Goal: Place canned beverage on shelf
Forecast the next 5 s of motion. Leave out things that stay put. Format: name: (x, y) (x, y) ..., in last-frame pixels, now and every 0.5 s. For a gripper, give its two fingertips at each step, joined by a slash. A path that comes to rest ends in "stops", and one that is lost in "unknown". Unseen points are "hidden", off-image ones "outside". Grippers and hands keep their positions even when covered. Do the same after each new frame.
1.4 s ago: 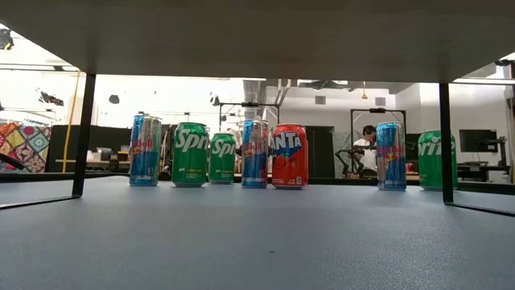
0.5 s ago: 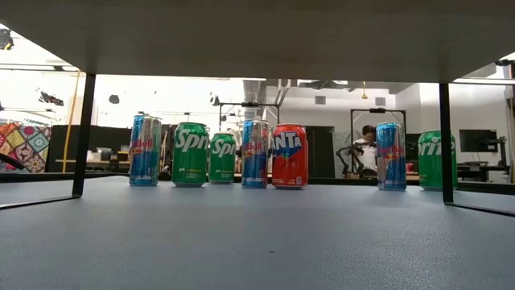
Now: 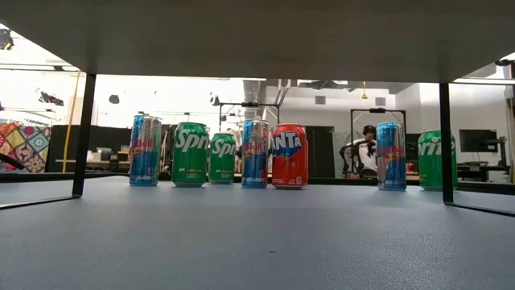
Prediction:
right gripper: outside outside outside outside outside outside (281, 124)/(272, 119) (286, 101)/(277, 97) (286, 123)/(278, 119) (285, 132)/(284, 128) (284, 141)/(290, 137)

